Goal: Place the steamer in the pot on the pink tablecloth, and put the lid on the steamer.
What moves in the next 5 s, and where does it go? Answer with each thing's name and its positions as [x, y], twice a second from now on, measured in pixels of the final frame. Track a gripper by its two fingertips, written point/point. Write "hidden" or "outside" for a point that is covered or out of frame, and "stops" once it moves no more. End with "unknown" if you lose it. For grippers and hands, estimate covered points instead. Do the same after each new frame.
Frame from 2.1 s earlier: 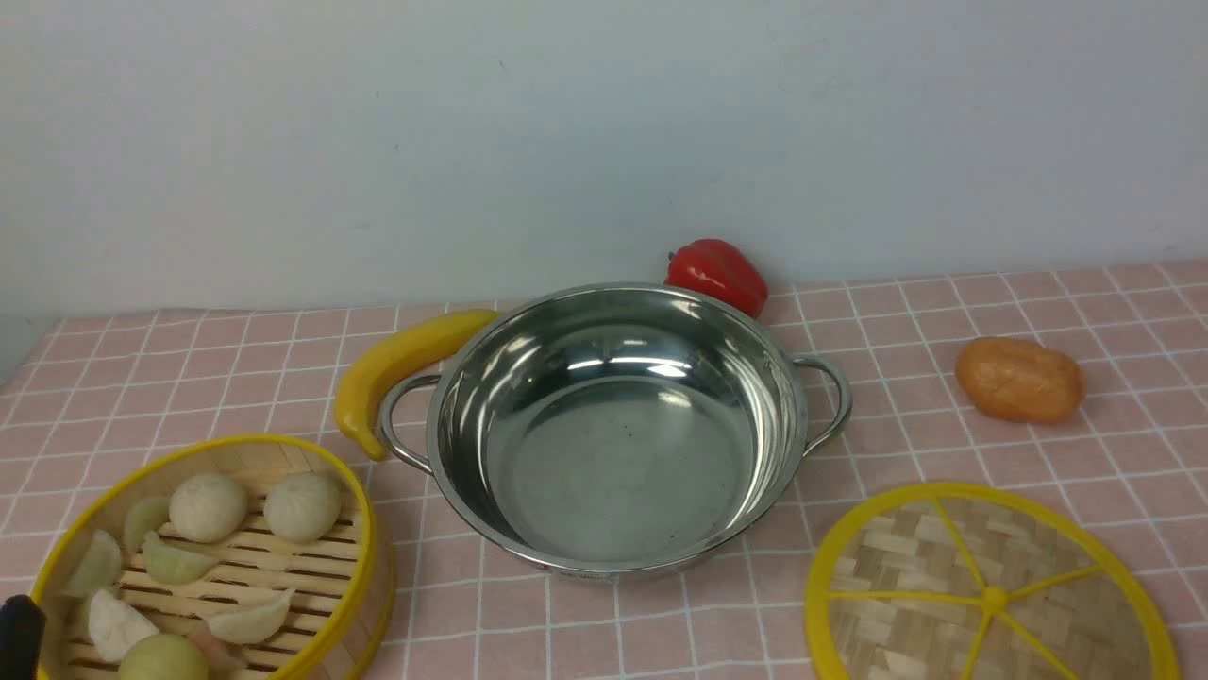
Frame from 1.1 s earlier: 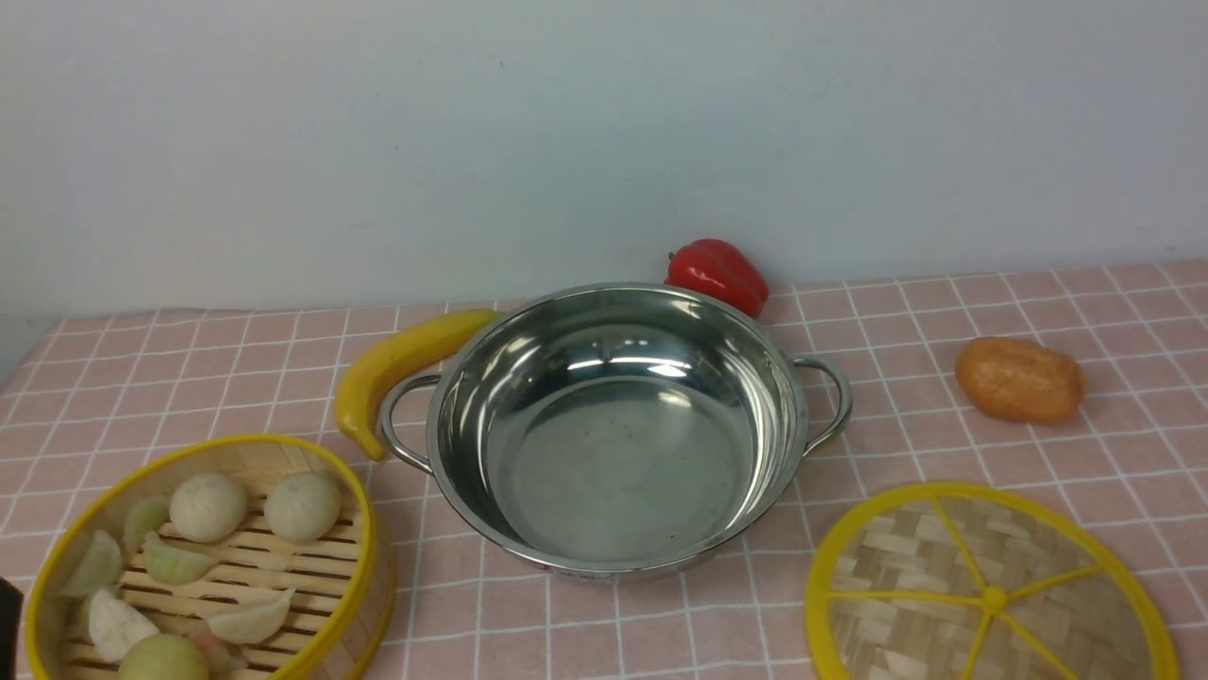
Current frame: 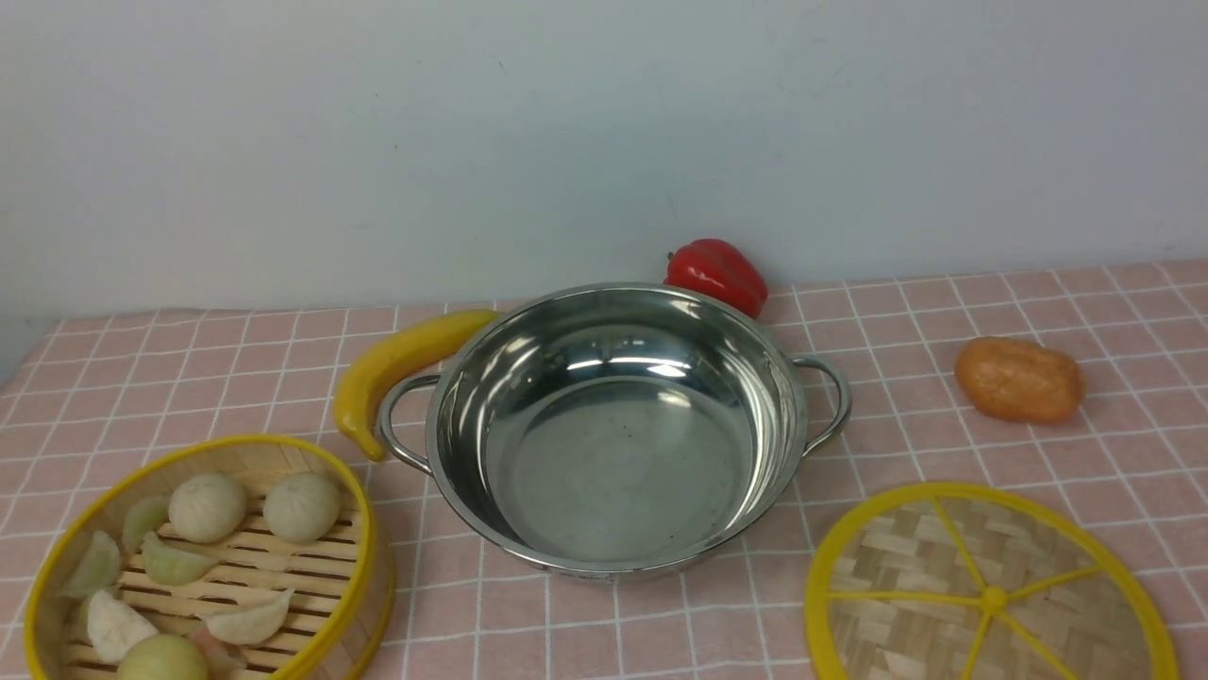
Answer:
yellow-rimmed bamboo steamer with dumplings: [209, 574] [209, 574] [209, 574] [209, 574] [209, 574] [209, 574] [209, 574] [191, 546] [219, 408] [520, 230] [561, 314]
robot's left gripper: outside outside outside outside outside outside/[31, 619] [36, 670]/[58, 658] [24, 653]/[30, 650] outside [419, 219]/[423, 219] [478, 346]/[481, 347]

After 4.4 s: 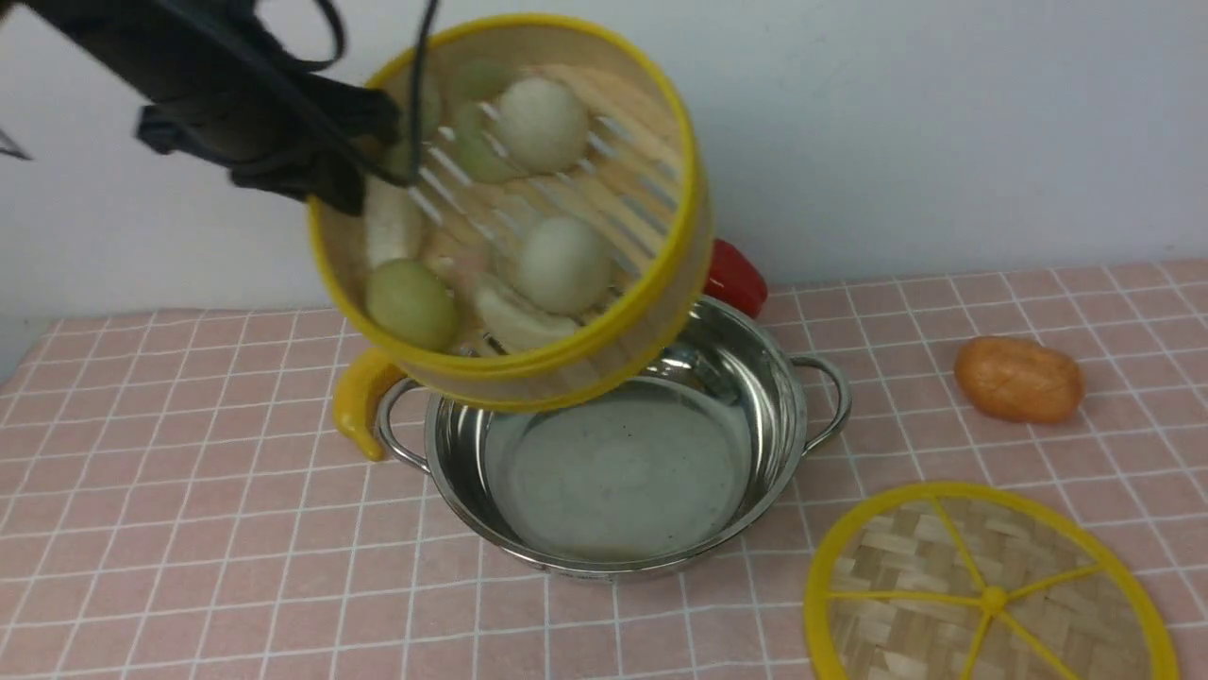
yellow-rimmed bamboo steamer with dumplings: [511, 213] [552, 298] [593, 382] [611, 416] [625, 412] [619, 412] stops
robot's left gripper: [336, 202]/[341, 202] [474, 330]/[478, 330] [483, 375]/[487, 375] [487, 376]/[491, 376] [498, 377]/[502, 377] [492, 377]/[496, 377] [489, 377]/[502, 378] [480, 302]/[523, 304] outside outside outside
robot's right gripper: outside outside outside outside outside outside outside outside outside outside [1039, 481]/[1071, 483]

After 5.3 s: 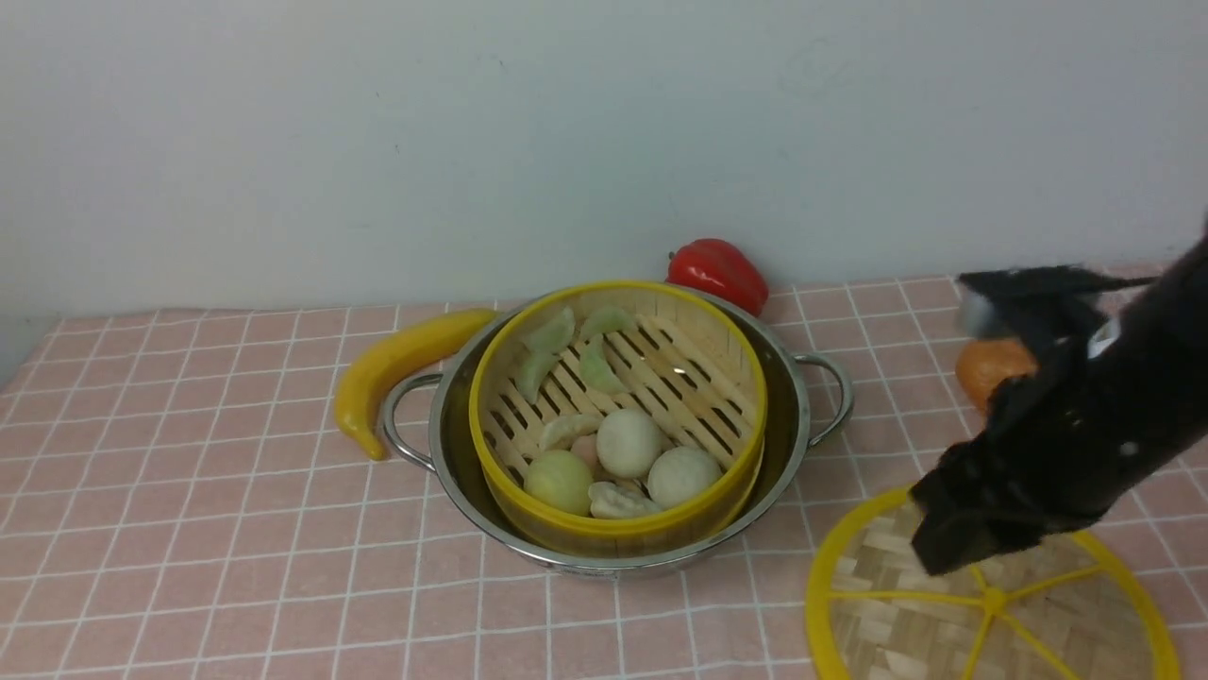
yellow-rimmed woven bamboo lid: [993, 604] [993, 604] [993, 604] [1002, 614] [1000, 492] [725, 372] [625, 370] [629, 382] [629, 396] [623, 399] [613, 392]
robot's right gripper: [947, 540]/[977, 534] [968, 517]/[1002, 503] [971, 562]/[1007, 552] [979, 613]/[1010, 604] [1043, 512]/[1068, 504] [711, 305]/[732, 297] [628, 336]/[647, 328] [631, 348]/[649, 339] [625, 373]/[642, 363] [620, 361]/[638, 352] [602, 334]/[620, 326]

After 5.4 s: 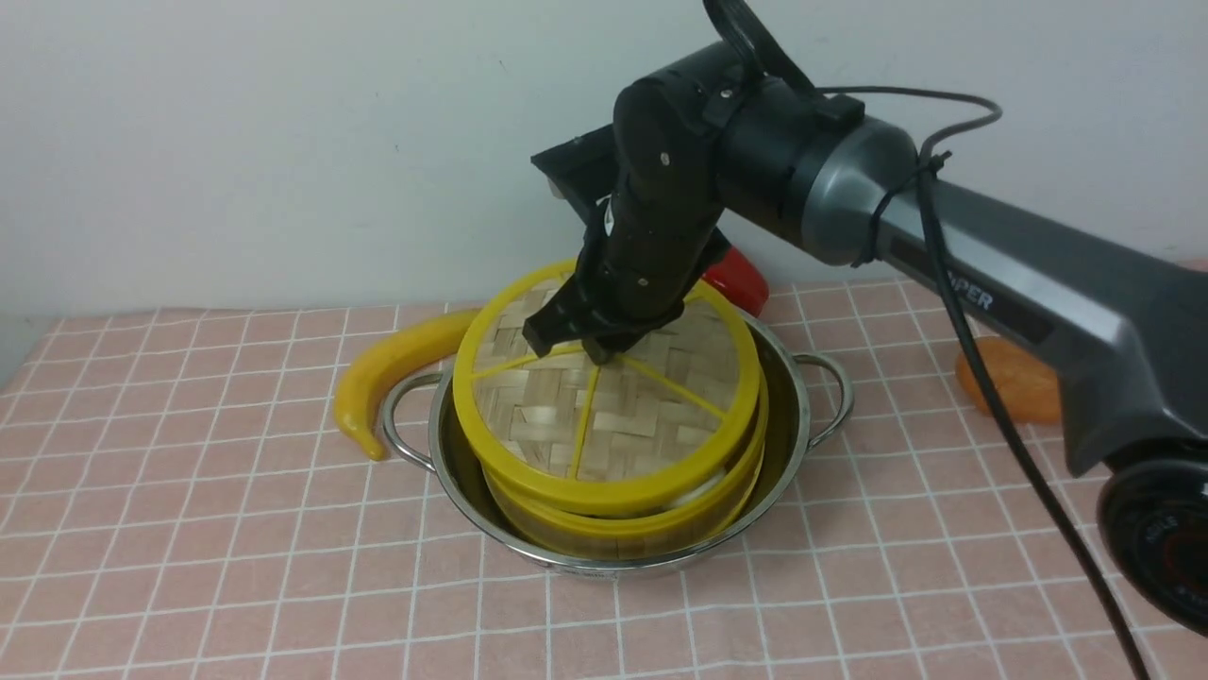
yellow-rimmed woven bamboo lid: [606, 387] [595, 358] [598, 340] [610, 359] [618, 389] [620, 400] [617, 399] [613, 396] [606, 388] [600, 379] [594, 370]
robot's right gripper: [597, 347]/[615, 338] [590, 327]/[608, 319] [605, 287]/[624, 279] [614, 337]/[632, 329] [615, 359]/[633, 350] [614, 367]/[631, 358] [613, 364]/[630, 355] [596, 355]/[614, 346] [593, 360]/[610, 351] [592, 358]/[609, 350] [585, 322]/[604, 314]

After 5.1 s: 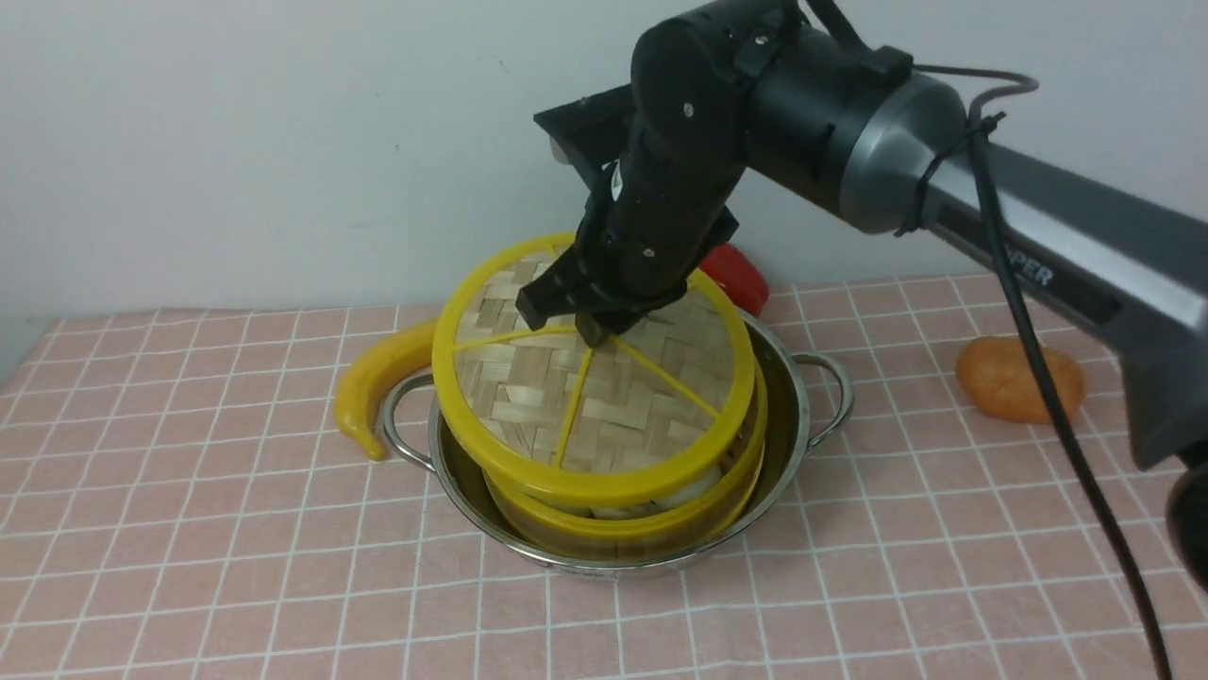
yellow-rimmed woven bamboo lid: [593, 368] [614, 387] [636, 406] [626, 394] [615, 382] [616, 392] stops
robot's right gripper: [592, 329]/[610, 321] [638, 375]/[656, 366] [630, 365]/[648, 356] [618, 351]/[636, 342] [612, 348]/[630, 339] [611, 365]/[628, 356] [606, 365]/[623, 356] [612, 369]/[646, 351] outside outside [1057, 364]/[1086, 341]

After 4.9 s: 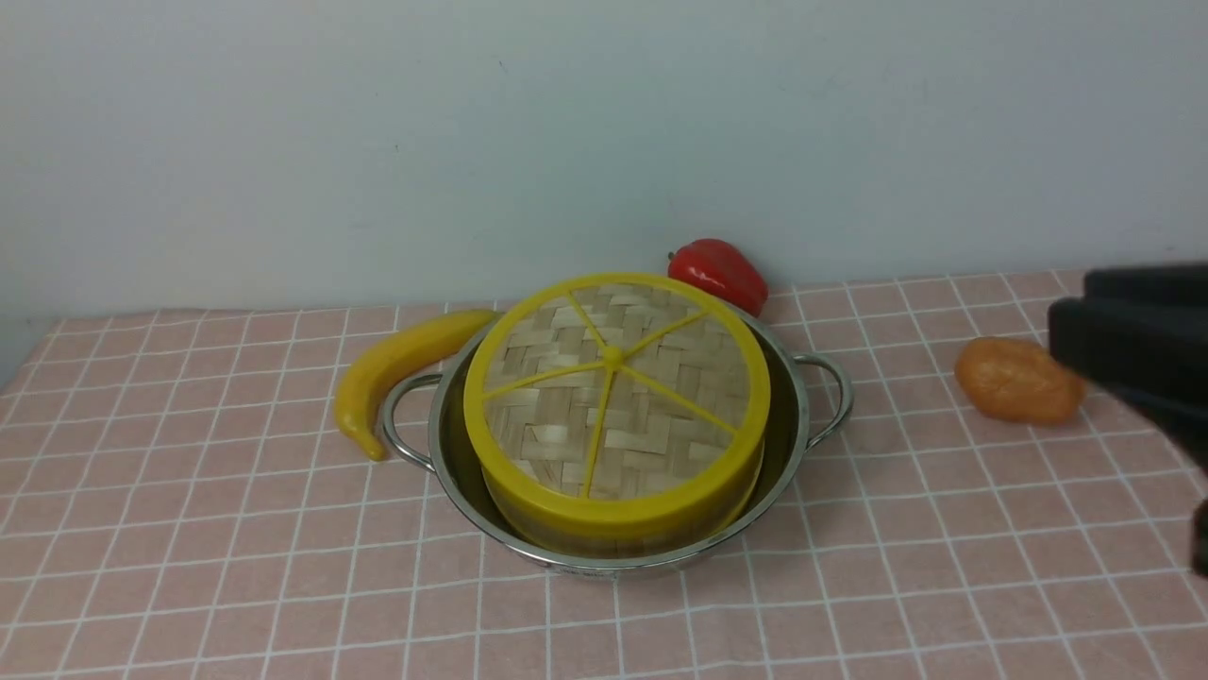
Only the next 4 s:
robot's left gripper: outside outside outside outside outside [39, 622]/[95, 629] outside/[29, 601] stops
robot's right gripper: [1091, 298]/[1120, 276] [1166, 428]/[1205, 405] outside outside stops

